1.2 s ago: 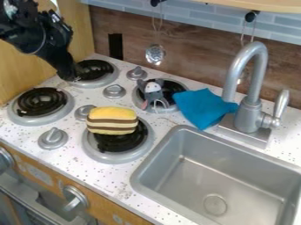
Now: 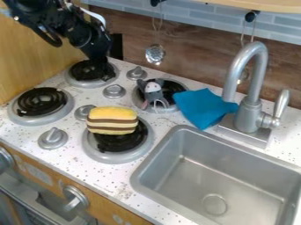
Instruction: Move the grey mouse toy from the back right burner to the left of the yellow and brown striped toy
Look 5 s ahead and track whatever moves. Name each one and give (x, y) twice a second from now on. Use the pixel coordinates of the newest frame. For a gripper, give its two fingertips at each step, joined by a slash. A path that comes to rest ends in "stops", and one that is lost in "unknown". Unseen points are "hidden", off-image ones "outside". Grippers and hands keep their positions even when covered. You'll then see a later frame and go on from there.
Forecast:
grey mouse toy: (152, 93) (152, 93) (152, 93) (152, 94) (157, 92) (155, 87) (141, 77) (109, 66) (72, 76) (65, 94) (58, 112)
black robot gripper: (103, 79)/(114, 75) (117, 81)/(127, 77) (120, 89)/(131, 85) (133, 101)/(145, 96) (136, 104)/(150, 97) (133, 97)/(147, 87) (120, 83)/(133, 75) (89, 75)/(100, 71) (54, 82)/(63, 77) (49, 97)/(59, 91) (45, 112)/(54, 106)

